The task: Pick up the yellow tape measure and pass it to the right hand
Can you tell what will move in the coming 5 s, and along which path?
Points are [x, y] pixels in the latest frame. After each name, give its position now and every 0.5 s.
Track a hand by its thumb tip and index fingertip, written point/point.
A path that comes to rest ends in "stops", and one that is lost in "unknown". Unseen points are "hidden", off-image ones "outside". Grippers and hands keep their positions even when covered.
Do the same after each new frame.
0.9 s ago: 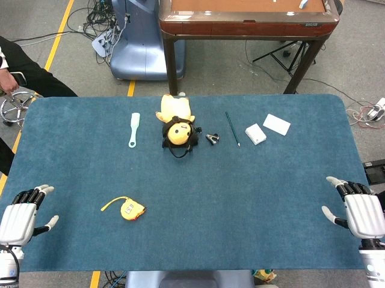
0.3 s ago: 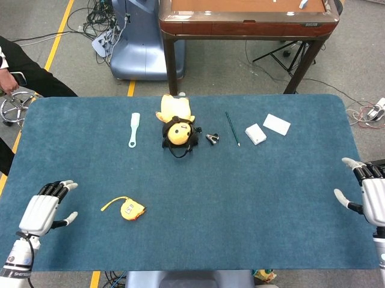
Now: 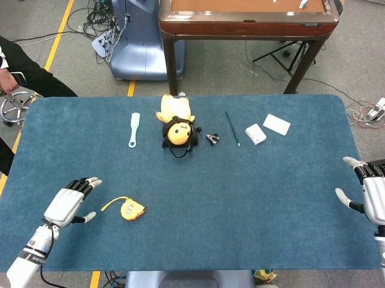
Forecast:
yellow tape measure: [132, 209] [132, 209] [132, 210] [132, 211] [132, 209] [134, 195] [150, 187] [156, 184] [161, 184] [165, 186] [167, 187]
left robot hand: [95, 214]/[101, 182] [123, 219]/[138, 192] [125, 221]/[140, 196] [126, 220]/[138, 200] [128, 220]/[136, 198] [131, 208]/[136, 184] [147, 199]/[152, 175] [154, 196]/[158, 172] [160, 197]/[163, 172] [163, 200]/[167, 174] [165, 201]/[169, 175]
right robot hand: [337, 190]/[344, 158] [336, 193]/[343, 162] [337, 195]/[345, 164] [338, 197]/[346, 167] [329, 196]/[334, 166] [287, 194]/[292, 177] [233, 193]/[247, 190] [209, 183]/[204, 168] [188, 181]/[183, 167] [182, 184]/[177, 170] [180, 188]/[175, 175]

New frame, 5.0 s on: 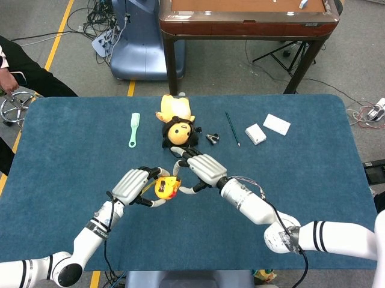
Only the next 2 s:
yellow tape measure: [167, 187] [166, 187] [162, 186] [151, 187] [143, 187]
left robot hand: [165, 201]/[169, 175] [164, 200]/[168, 175] [160, 199]/[164, 174] [150, 200]/[153, 175] [141, 200]/[144, 176]
right robot hand: [180, 188]/[175, 175] [181, 185]/[178, 178] [185, 180]/[185, 176] [209, 174]/[208, 171] [229, 170]/[227, 166]

